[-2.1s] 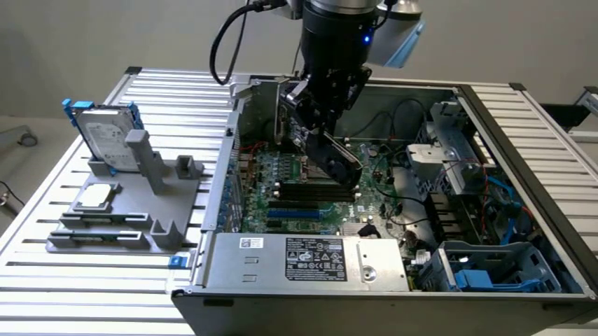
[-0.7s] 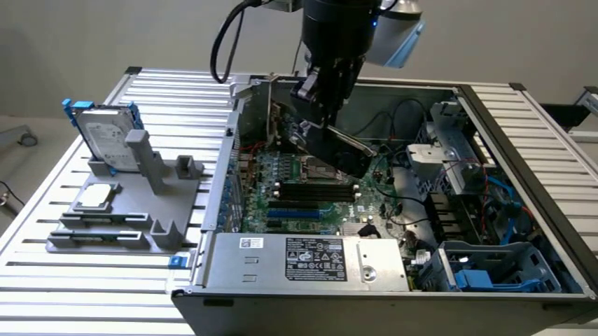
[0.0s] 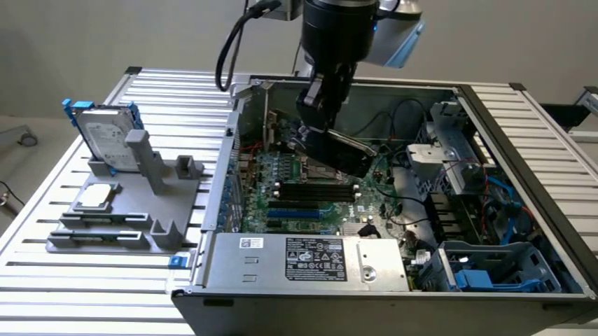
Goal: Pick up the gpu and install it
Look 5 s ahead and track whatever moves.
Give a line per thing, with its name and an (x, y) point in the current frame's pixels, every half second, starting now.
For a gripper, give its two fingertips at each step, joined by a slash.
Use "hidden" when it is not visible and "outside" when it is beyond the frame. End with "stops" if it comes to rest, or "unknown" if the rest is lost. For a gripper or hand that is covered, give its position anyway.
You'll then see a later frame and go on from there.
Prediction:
graphics card with black cooler: (317, 141) (316, 144) (315, 146) (315, 148) (310, 153) (306, 157) (302, 162) (297, 166) (297, 168) stops
gripper: (323, 133)/(318, 140) (322, 136)/(319, 143) (322, 138)/(319, 146) (321, 141)/(319, 149) (320, 144)/(320, 152) (319, 148)/(320, 156) (308, 152)/(308, 160) (302, 157)/(302, 164) (302, 159)/(302, 167) stops

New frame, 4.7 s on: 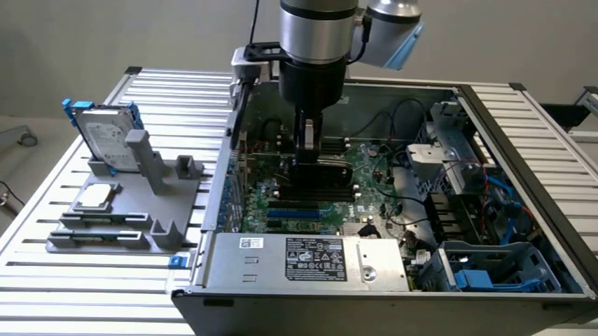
graphics card with black cooler: (298, 171) (299, 173) (299, 175) (298, 179) (298, 182) (296, 184) (296, 186) (295, 189) (294, 192) stops
gripper: (303, 161)/(303, 169) (303, 163)/(303, 171) (303, 167)/(303, 175) (302, 171)/(303, 179) (302, 173)/(302, 182) (301, 176)/(301, 184) (300, 178)/(301, 186) (300, 180)/(300, 188) (299, 183)/(300, 191) stops

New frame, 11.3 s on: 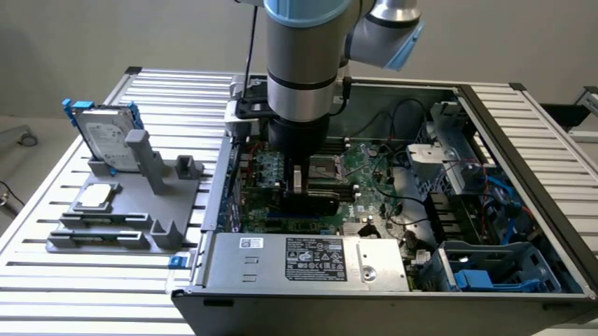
gripper: (293, 193)/(294, 201) (293, 193)/(294, 201) (293, 193)/(293, 201) (293, 193)/(293, 201) (293, 193)/(294, 201) (293, 191)/(294, 204) (293, 184)/(294, 208) (293, 178)/(295, 207) stops

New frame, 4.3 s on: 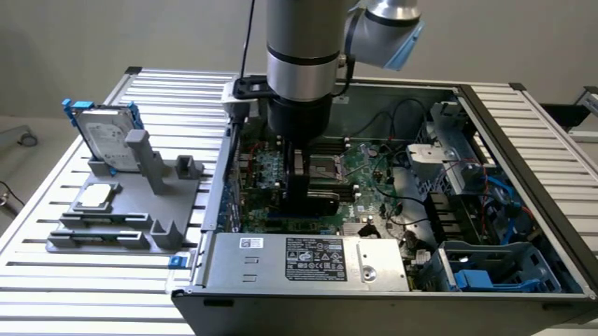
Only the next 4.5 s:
gripper: (293, 170)/(295, 198) (292, 173)/(293, 193) (292, 178)/(293, 187) (292, 182)/(292, 183) stops

